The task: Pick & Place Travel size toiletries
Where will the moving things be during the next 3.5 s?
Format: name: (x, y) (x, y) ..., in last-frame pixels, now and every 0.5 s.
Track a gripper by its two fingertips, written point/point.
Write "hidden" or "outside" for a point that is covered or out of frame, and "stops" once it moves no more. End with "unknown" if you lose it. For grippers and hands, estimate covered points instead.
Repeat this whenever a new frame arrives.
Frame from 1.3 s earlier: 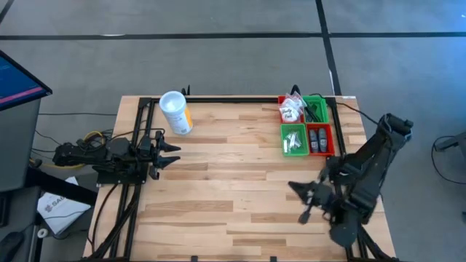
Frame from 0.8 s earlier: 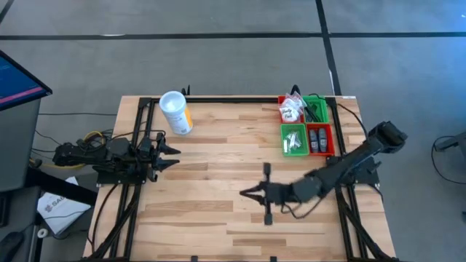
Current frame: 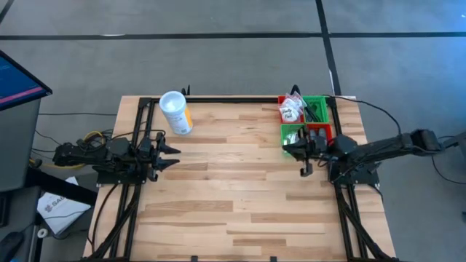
robot's left gripper: (181, 152)/(180, 160) (179, 151)/(178, 158) (179, 154)/(177, 162) (174, 152)/(172, 160) (179, 154)/(177, 162) (185, 161)/(183, 168) stops
robot's right gripper: (281, 146)/(281, 146) (288, 141)/(288, 141) stops

